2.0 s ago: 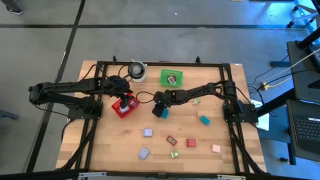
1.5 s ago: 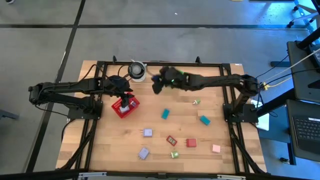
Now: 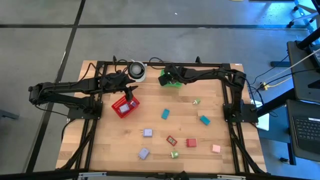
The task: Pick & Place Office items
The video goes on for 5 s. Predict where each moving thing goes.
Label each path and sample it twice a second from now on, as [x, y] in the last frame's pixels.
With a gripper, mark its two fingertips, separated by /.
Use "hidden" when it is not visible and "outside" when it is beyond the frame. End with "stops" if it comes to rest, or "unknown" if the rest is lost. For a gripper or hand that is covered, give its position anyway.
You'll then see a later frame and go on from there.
small green charger plug: [197, 102] [197, 102] [197, 102] hidden hidden hidden hidden hidden [156, 69] [151, 78] [150, 80]
robot's left gripper: [136, 82]/[138, 86] [136, 81]/[138, 86] [136, 82]/[138, 86] [136, 82]/[138, 87] [136, 83]/[139, 88] [136, 82]/[138, 86] [136, 82]/[138, 86] [136, 81]/[139, 85] [141, 72]/[144, 78] [150, 74]/[151, 84] [152, 75]/[153, 84]
robot's right gripper: [165, 75]/[169, 73] [163, 75]/[170, 72] [178, 93]/[183, 86] [189, 103]/[190, 94] [200, 107]/[199, 99] [200, 106]/[199, 98] [197, 105]/[198, 101] [166, 78]/[169, 74] [154, 72]/[156, 68] [148, 82]/[149, 77] [147, 85]/[147, 80]

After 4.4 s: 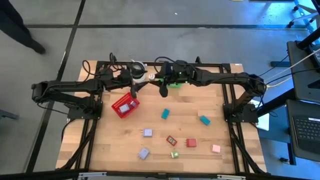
small green charger plug: [151, 77] [150, 80] [150, 80] [150, 80] [149, 83] hidden hidden hidden [119, 107] stops
robot's left gripper: [148, 72]/[150, 82] [152, 75]/[153, 84] [152, 77]/[153, 82] [152, 78]/[153, 82] [152, 80]/[153, 84] [134, 96]/[136, 99] [120, 105]/[122, 108] [124, 102]/[127, 106] [130, 93]/[133, 98] stops
robot's right gripper: [149, 82]/[150, 77] [147, 85]/[148, 80] [147, 85]/[147, 80] [147, 86]/[148, 80] [159, 93]/[161, 85] [168, 94]/[172, 87] [173, 92]/[178, 85] [173, 92]/[179, 86] [193, 104]/[200, 100] [198, 119]/[204, 115] [202, 121]/[208, 118]

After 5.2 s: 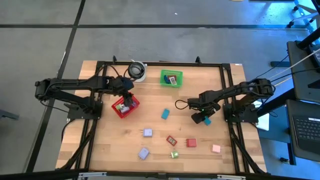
teal eraser: [206, 120] [191, 113] [168, 77] [163, 65] [166, 64] hidden hidden hidden [164, 79] stops
robot's left gripper: [131, 89]/[133, 95] [134, 87]/[136, 92] [141, 81]/[144, 87] [146, 76]/[149, 81] [147, 75]/[150, 81] [147, 76]/[149, 82] [147, 76]/[149, 82] [147, 78]/[149, 84] [143, 83]/[146, 89] [143, 92]/[145, 97] [143, 101]/[145, 105]
robot's right gripper: [203, 121]/[208, 118] [187, 112]/[191, 109] [166, 78]/[170, 75] [159, 66]/[163, 62] [163, 65]/[167, 63] [162, 76]/[166, 75] [161, 78]/[167, 75] [164, 76]/[173, 73] [164, 92]/[168, 85] [165, 113]/[161, 105] [167, 117]/[162, 111]

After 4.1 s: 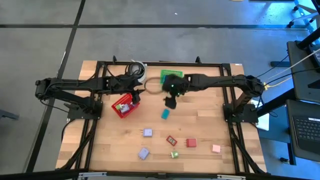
teal eraser: [166, 114] [166, 114] [166, 114] [165, 106] [162, 92] [160, 79] [161, 73] [161, 71] [162, 71] hidden hidden
robot's left gripper: [143, 85]/[145, 90] [143, 95]/[145, 99] [143, 102]/[145, 106] [143, 105]/[145, 109] stops
robot's right gripper: [163, 100]/[166, 91] [165, 114]/[161, 107] [168, 118]/[162, 112] [166, 116]/[164, 111] [163, 106]/[163, 101] [158, 79]/[162, 75] [158, 73]/[162, 69] [157, 73]/[161, 69] [161, 72]/[165, 68] [166, 72]/[170, 69] [168, 76]/[172, 73]

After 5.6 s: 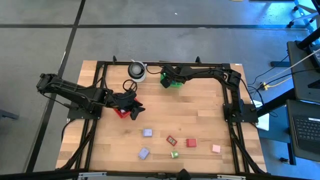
robot's left gripper: [143, 105]/[145, 109] [143, 105]/[145, 109] [143, 104]/[146, 107] [145, 104]/[147, 108] [149, 131]/[149, 136] [149, 131]/[149, 137] [149, 130]/[147, 139] [150, 129]/[149, 138] [151, 127]/[149, 135] stops
robot's right gripper: [168, 77]/[174, 73] [168, 72]/[175, 67] [179, 70]/[187, 64] [191, 81]/[199, 75] [190, 94]/[197, 87] [190, 95]/[197, 88] [190, 93]/[197, 86] stops

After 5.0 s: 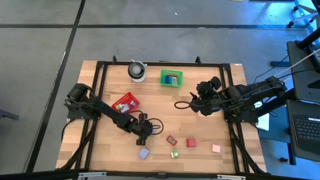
lavender charger plug: [151, 130] [170, 118] [171, 114] [162, 107] [140, 100] hidden hidden hidden [130, 105] [130, 105] hidden
robot's left gripper: [150, 128]/[150, 135] [168, 115]/[170, 122] [174, 109]/[176, 117] [167, 106]/[169, 115] [131, 99]/[135, 106] [124, 101]/[127, 107] [123, 99]/[127, 106] [127, 99]/[130, 107] [129, 96]/[132, 104] [128, 98]/[133, 105] [129, 100]/[135, 106]
robot's right gripper: [190, 93]/[198, 85] [190, 93]/[198, 85] [190, 91]/[198, 84] [191, 83]/[200, 78] [192, 77]/[201, 72] [186, 80]/[194, 75] [181, 96]/[189, 90] [179, 117]/[184, 110] [169, 127]/[172, 119] [170, 137]/[172, 128] [163, 136]/[169, 129]

